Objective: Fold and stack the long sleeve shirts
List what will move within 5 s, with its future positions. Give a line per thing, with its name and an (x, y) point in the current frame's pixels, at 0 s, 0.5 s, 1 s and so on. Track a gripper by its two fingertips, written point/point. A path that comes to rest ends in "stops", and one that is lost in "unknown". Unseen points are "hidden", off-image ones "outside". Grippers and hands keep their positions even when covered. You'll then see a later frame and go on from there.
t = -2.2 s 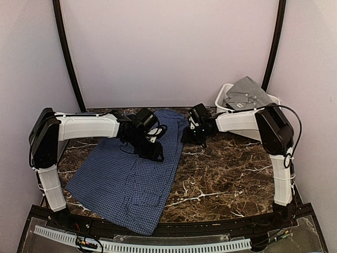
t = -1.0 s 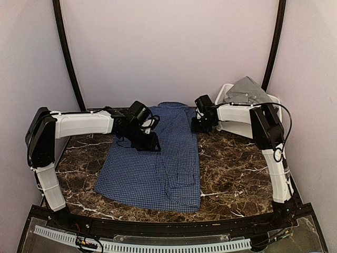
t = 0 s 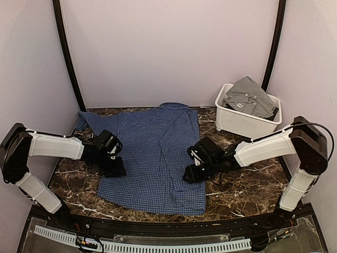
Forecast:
blue checked long sleeve shirt: (153, 159) (159, 161) (161, 162) (161, 162) (161, 162) (162, 163) (163, 163) stops
robot's left gripper: (119, 176)/(126, 175) (120, 174)/(129, 173) (98, 127)/(106, 122) (86, 130)/(95, 124) (91, 124)/(91, 124) (115, 124)/(115, 124) (116, 133)/(126, 130) (99, 133)/(108, 126) (107, 134)/(110, 131) (124, 119)/(125, 119) (149, 143)/(159, 142)
robot's right gripper: (184, 179)/(194, 177) (195, 175)/(207, 174) (185, 153)/(200, 151) (185, 148)/(200, 146) (185, 147)/(200, 145) (186, 144)/(201, 143) (185, 142)/(200, 141) (184, 143)/(199, 142) (184, 143)/(199, 142) (183, 141)/(198, 140) (183, 139)/(197, 139)

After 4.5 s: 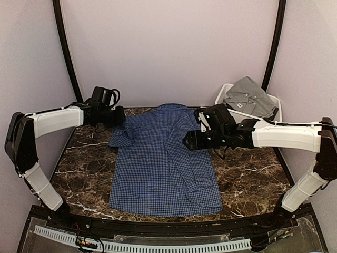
robot's left gripper: (124, 119)/(125, 119) (149, 143)/(159, 142) (135, 130)/(144, 128) (151, 136)/(161, 137) (149, 134)/(158, 137) (153, 140)/(158, 141) (154, 140)/(155, 140) (153, 131)/(153, 131) (156, 134)/(156, 134) (155, 134)/(155, 134) (155, 129)/(155, 129)
robot's right gripper: (183, 141)/(198, 140) (183, 139)/(197, 139) (184, 142)/(199, 141) (185, 142)/(199, 142) (186, 143)/(200, 143) (186, 143)/(200, 143) (182, 143)/(196, 142) (167, 130)/(179, 131) (162, 132)/(173, 130) (158, 129)/(169, 126) (170, 121)/(179, 129)

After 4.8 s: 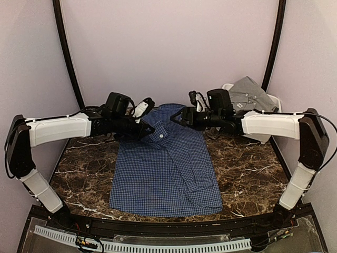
robot's left gripper: (154, 131)/(154, 131) (157, 129)/(157, 130) (166, 141)/(166, 141) (167, 147)/(168, 147) (169, 149)/(170, 149) (170, 150)/(171, 152) (151, 141)/(159, 145) (119, 166)/(127, 165) (106, 193)/(115, 190) (105, 206)/(112, 204) (112, 195)/(112, 195)
robot's right gripper: (170, 120)/(181, 124) (171, 127)/(178, 139) (172, 133)/(179, 147) (179, 140)/(185, 154) (175, 138)/(180, 153) (176, 149)/(176, 149) (174, 120)/(174, 120) (172, 105)/(172, 105) (188, 139)/(188, 139) (188, 147)/(188, 147) (184, 126)/(184, 126)

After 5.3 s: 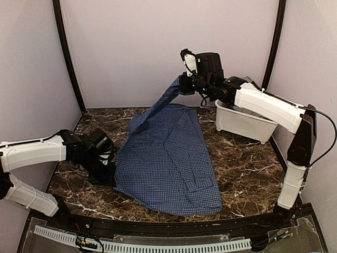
blue checked long sleeve shirt: (168, 158) (176, 158) (179, 158) (181, 159) (182, 158) (183, 158) (183, 159) (182, 162) (182, 164) stops
robot's left gripper: (116, 186)/(116, 186) (145, 180)/(146, 180) (160, 194)/(160, 194) (165, 197)/(166, 197) (173, 195)/(173, 195) (178, 196)/(178, 196) (180, 198)/(181, 198) (183, 191)/(186, 191) (153, 153)/(156, 151) (149, 154)/(152, 152) (148, 153)/(151, 151)
robot's right gripper: (182, 78)/(182, 78) (200, 73)/(200, 73) (210, 71)/(210, 71) (210, 73)/(210, 73) (209, 68)/(209, 68) (209, 64)/(209, 64) (204, 74)/(204, 74) (189, 95)/(189, 95) (166, 135)/(166, 135) (166, 174)/(166, 174) (167, 185)/(167, 185)

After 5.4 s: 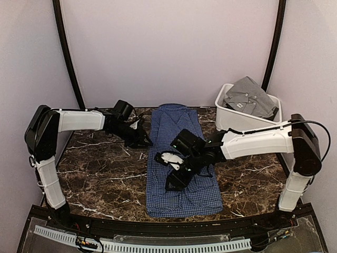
robot's left gripper: (148, 147)/(152, 145) (148, 117)/(154, 115) (150, 118)/(156, 117) (153, 118)/(154, 118) (149, 114)/(149, 114) (142, 113)/(146, 111) (147, 113)/(150, 111) (164, 114)/(165, 113) (160, 119)/(162, 117) (158, 114)/(161, 112) (145, 118)/(149, 114)
robot's right gripper: (167, 189)/(173, 180) (177, 149)/(190, 145) (174, 156)/(186, 153) (149, 185)/(159, 179) (145, 200)/(153, 192) (144, 194)/(155, 187) (174, 137)/(179, 137) (176, 137)/(179, 138) (168, 134)/(171, 134) (170, 137)/(172, 138) (171, 137)/(174, 138)

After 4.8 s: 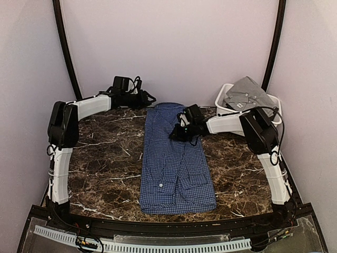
blue checked long sleeve shirt: (175, 162) (176, 162) (176, 162) (175, 161) (170, 160) (165, 160) (165, 160) (165, 160) (166, 160) stops
robot's left gripper: (152, 104)/(156, 101) (141, 133)/(146, 130) (143, 140)/(149, 137) (146, 141)/(146, 141) (139, 139)/(140, 138) (127, 146)/(133, 143) (124, 175)/(130, 173) (126, 192)/(130, 190) (134, 200)/(134, 200) (129, 190)/(136, 188) (134, 189)/(139, 187)
robot's right gripper: (170, 137)/(172, 138) (173, 136)/(175, 137) (173, 130)/(177, 130) (178, 136)/(182, 137) (176, 141)/(180, 141) (186, 141)/(191, 141) (198, 172)/(204, 172) (198, 186)/(204, 187) (203, 194)/(203, 195) (200, 186)/(206, 188) (196, 183)/(201, 185)

